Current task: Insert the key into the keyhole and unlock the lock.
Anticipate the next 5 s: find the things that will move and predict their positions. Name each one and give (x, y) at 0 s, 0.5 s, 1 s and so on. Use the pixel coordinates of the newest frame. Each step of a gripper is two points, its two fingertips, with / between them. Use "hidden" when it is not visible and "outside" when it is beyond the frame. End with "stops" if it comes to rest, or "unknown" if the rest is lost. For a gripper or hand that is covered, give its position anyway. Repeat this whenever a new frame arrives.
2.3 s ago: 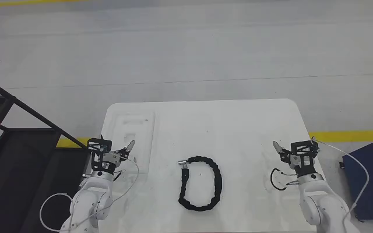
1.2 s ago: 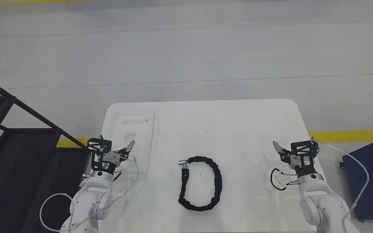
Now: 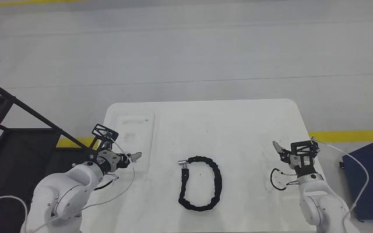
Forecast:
small silver key: (135, 160) (135, 160) (135, 160) hidden (135, 160) hidden hidden hidden (136, 161) (136, 160) (128, 154)
robot's left gripper: (106, 138)/(137, 154) (105, 135)/(136, 154) (105, 128)/(136, 148) (104, 147)/(135, 161) (124, 151)/(152, 156) (119, 154)/(148, 155) (116, 156)/(146, 156) (119, 157)/(144, 158) (125, 159)/(135, 160) (129, 159)/(130, 159) (119, 152)/(119, 152)

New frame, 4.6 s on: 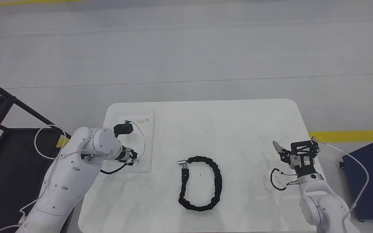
small silver key: (136, 160) (126, 153) (139, 156) (154, 160) (159, 162) (144, 159) stops
robot's left gripper: (130, 158)/(130, 158) (119, 151)/(119, 151) (128, 156)/(129, 156) (145, 161)/(145, 161) (152, 163)/(151, 163) (135, 158)/(135, 158) stops
robot's right gripper: (265, 144)/(303, 139) (265, 144)/(303, 139) (265, 144)/(303, 139) (265, 144)/(303, 139) (265, 144)/(303, 139) (265, 144)/(303, 139) (267, 141)/(306, 136) (244, 139)/(279, 116) (208, 159)/(221, 128) (206, 159)/(216, 128) (201, 161)/(209, 128)

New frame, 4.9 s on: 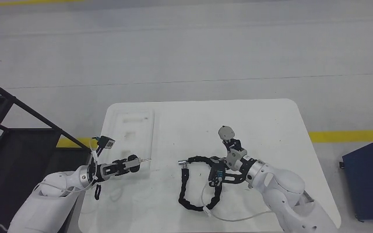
robot's right gripper: (205, 159)/(215, 128) (183, 175)/(169, 139) (188, 179)/(177, 144) (191, 174)/(185, 140) (191, 185)/(183, 150) (189, 176)/(186, 142) (186, 169)/(185, 152) (187, 168)/(186, 152) (187, 165)/(186, 154) (185, 159)/(185, 158) (181, 158)/(181, 157)

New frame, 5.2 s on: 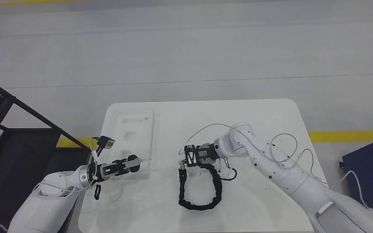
small silver key: (143, 160) (143, 160) (143, 160) (143, 160) (143, 160) (143, 160) (143, 160) (143, 157) (141, 151) (147, 154) (159, 158)
black chain lock with silver cylinder: (199, 184) (196, 186) (182, 186) (183, 183) (186, 182) (186, 182) (174, 187) (178, 184) stops
robot's left gripper: (135, 160)/(135, 160) (135, 160)/(135, 160) (135, 160)/(135, 160) (135, 160)/(135, 160) (135, 160)/(135, 160) (135, 160)/(135, 160) (135, 160)/(135, 160) (134, 155)/(134, 155) (133, 151)/(133, 151) (136, 153)/(136, 153) (153, 161)/(153, 161)
robot's right gripper: (182, 161)/(182, 160) (181, 165)/(180, 164) (169, 166)/(169, 165) (174, 162)/(174, 161) (180, 161)/(180, 160) (180, 161)/(180, 160) (170, 169)/(170, 168) (171, 166)/(171, 165) stops

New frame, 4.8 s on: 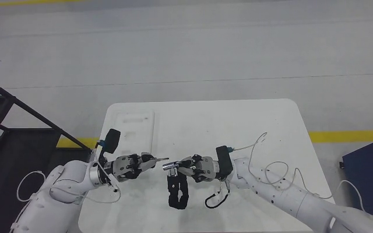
black chain lock with silver cylinder: (177, 184) (177, 182) (178, 179) (178, 178) (186, 178) stops
robot's right gripper: (171, 166)/(171, 165) (172, 163)/(172, 162) (173, 160)/(173, 160) (173, 160)/(173, 159) (182, 160)/(182, 159) stops

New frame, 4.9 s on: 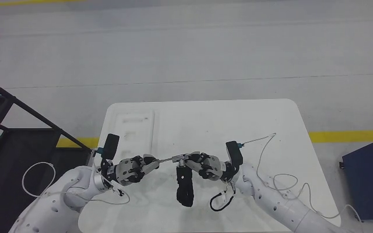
black chain lock with silver cylinder: (184, 179) (185, 178) (185, 178) (185, 178) (185, 178) (186, 178) (188, 177) (189, 176) (191, 179) (192, 181) (186, 181)
robot's left gripper: (154, 161)/(154, 161) (155, 162)/(155, 162) (154, 162)/(154, 163) (155, 164)/(155, 164) (155, 162)/(155, 162) (156, 163)/(156, 163) (157, 165)/(157, 165) (161, 166)/(161, 166) (161, 166)/(161, 166) (157, 164)/(157, 164) (157, 165)/(158, 165)

